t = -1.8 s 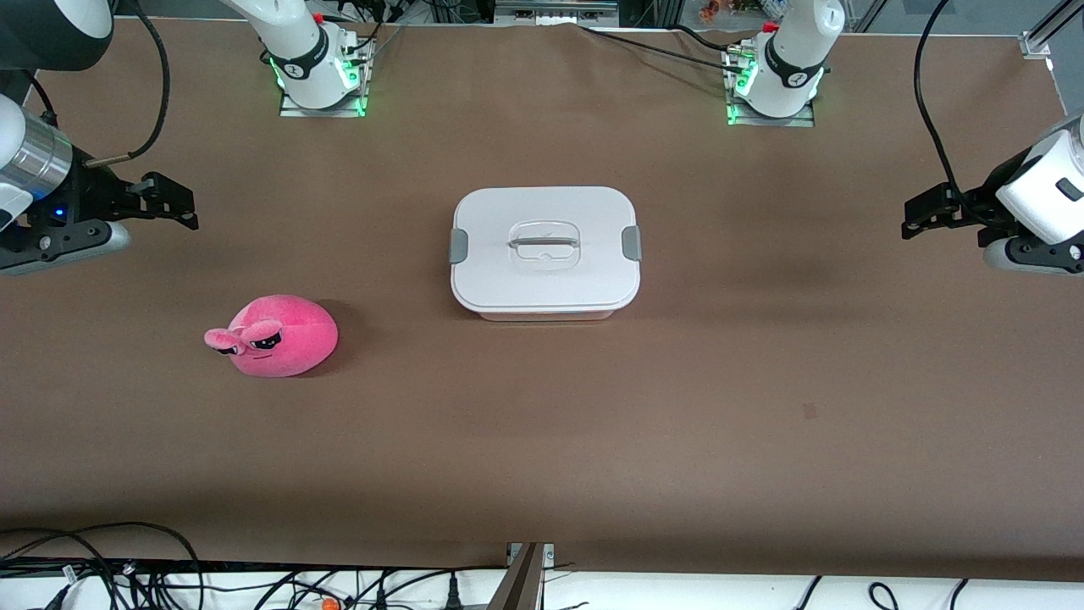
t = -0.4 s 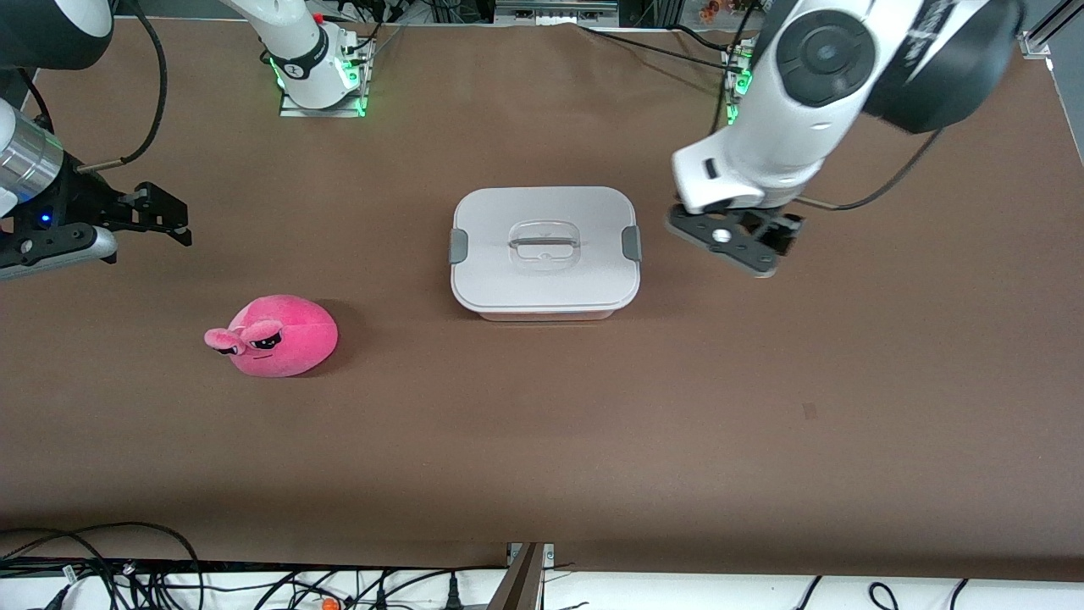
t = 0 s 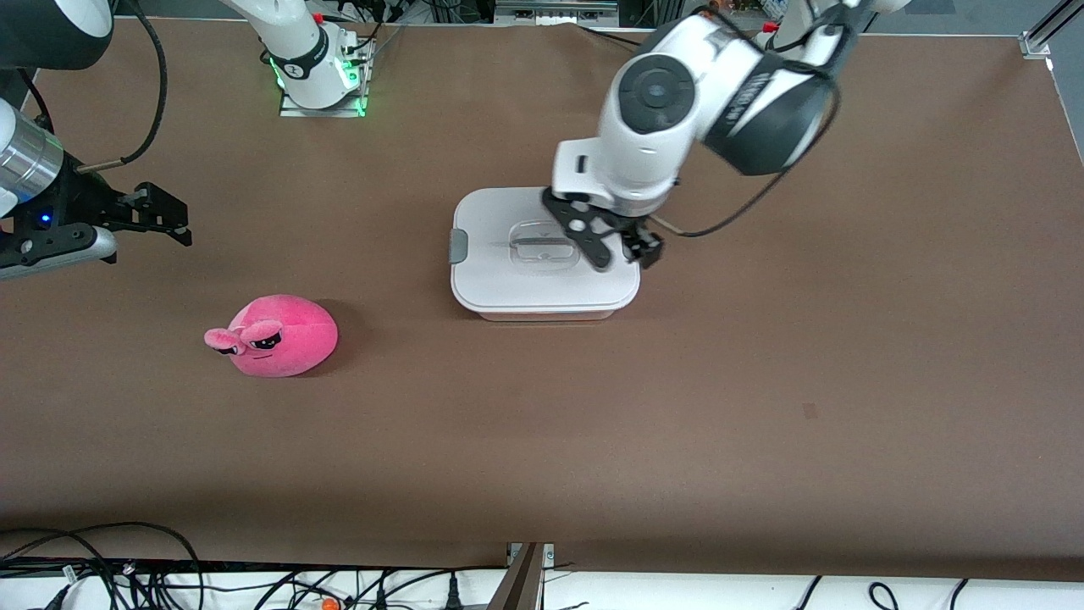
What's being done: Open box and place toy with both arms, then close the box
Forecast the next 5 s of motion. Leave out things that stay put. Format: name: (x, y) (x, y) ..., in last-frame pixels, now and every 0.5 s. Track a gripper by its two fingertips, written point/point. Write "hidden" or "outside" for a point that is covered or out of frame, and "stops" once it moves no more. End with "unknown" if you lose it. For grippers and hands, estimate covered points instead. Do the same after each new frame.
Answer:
white box lid: (544, 249) (544, 249) (544, 249) (544, 249) (544, 249) (545, 251) (561, 251) (637, 281) (740, 313) (833, 320) (879, 319)
robot's left gripper: (597, 214)/(635, 257) (527, 210)/(545, 255) (527, 210)/(534, 256) (541, 221)/(546, 266) (543, 229)/(547, 262) (544, 241)/(545, 245) (555, 231)/(555, 234) (622, 248)/(623, 252) (779, 312)/(781, 316) (874, 314)/(876, 318) (906, 306)/(908, 310)
robot's right gripper: (117, 257)/(186, 241) (117, 257)/(186, 241) (116, 257)/(186, 241) (110, 257)/(180, 242) (99, 256)/(167, 243) (102, 253)/(168, 240) (150, 290)/(209, 278) (200, 318)/(253, 307) (227, 339)/(277, 328) (244, 339)/(273, 333) (263, 339)/(268, 337)

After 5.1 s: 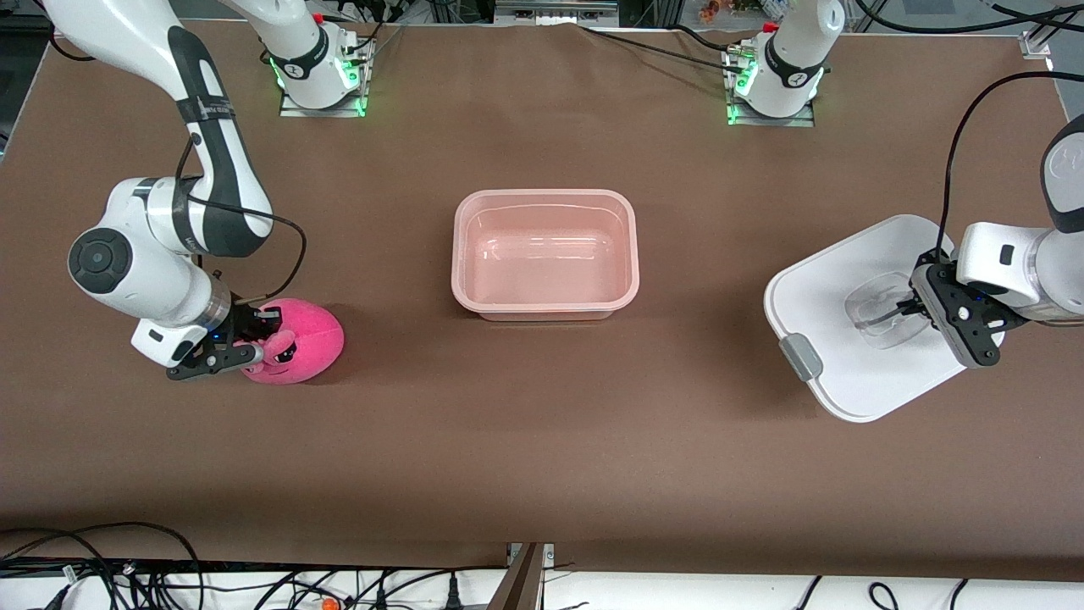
white box lid: (881, 319) (876, 313) (872, 312) (869, 312) (869, 312) (865, 311) (862, 311) stops
pink plush toy: (290, 341) (320, 324) (391, 258) (448, 213) (497, 206) (504, 216) (511, 226) (518, 237) (527, 250) (536, 263) (546, 268)
robot's left gripper: (905, 305)/(908, 309) (898, 301)/(900, 305) (895, 300)/(898, 304) (891, 300)/(893, 304) (890, 300)/(892, 304) (890, 300)/(893, 304) (889, 300)/(891, 304) (880, 298)/(882, 302) stops
robot's right gripper: (264, 339)/(269, 338) (296, 320)/(300, 318) (378, 254)/(382, 251) (461, 199)/(463, 195) (510, 190)/(512, 187) (523, 210)/(524, 206) (523, 232)/(524, 229) (535, 254)/(535, 251) (537, 269)/(537, 266) (552, 258)/(552, 255) (555, 266)/(565, 244)

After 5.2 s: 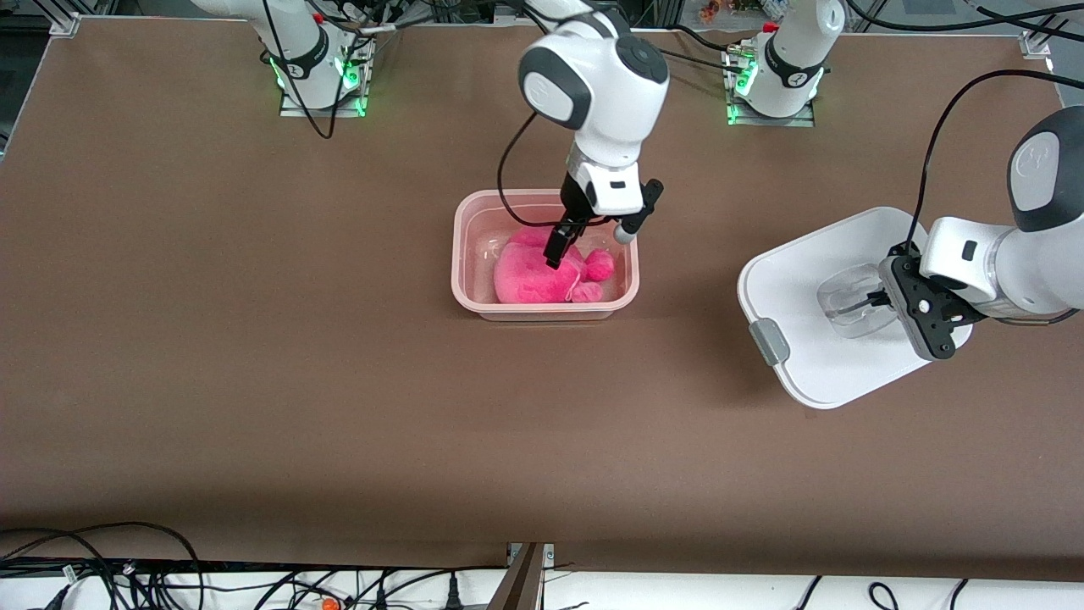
white box lid: (854, 308) (819, 303) (692, 292) (610, 266) (557, 245) (545, 243) stops
robot's left gripper: (876, 296)/(878, 301) (834, 293)/(835, 297) (702, 281)/(702, 285) (603, 249)/(604, 253) (549, 224)/(549, 228) (547, 232)/(547, 235) (544, 241)/(544, 244) (543, 240)/(543, 247) (529, 222)/(536, 264) (596, 268)/(627, 317) (754, 339)/(809, 381)
robot's right gripper: (553, 265)/(575, 235) (459, 268)/(512, 238) (292, 237)/(362, 225) (176, 209)/(245, 201) (131, 202)/(197, 193) (138, 194)/(205, 184) (121, 200)/(192, 192) stops

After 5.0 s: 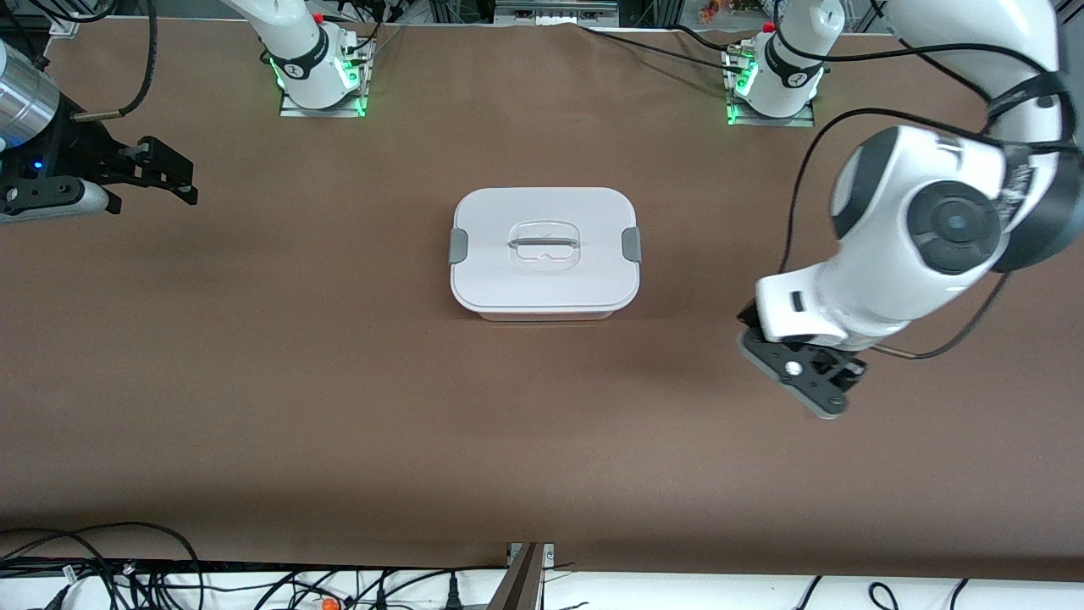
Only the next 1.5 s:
robot's left gripper: (751, 338)/(805, 381) (881, 298)/(957, 328) (907, 236)/(981, 243) (897, 236)/(967, 240)

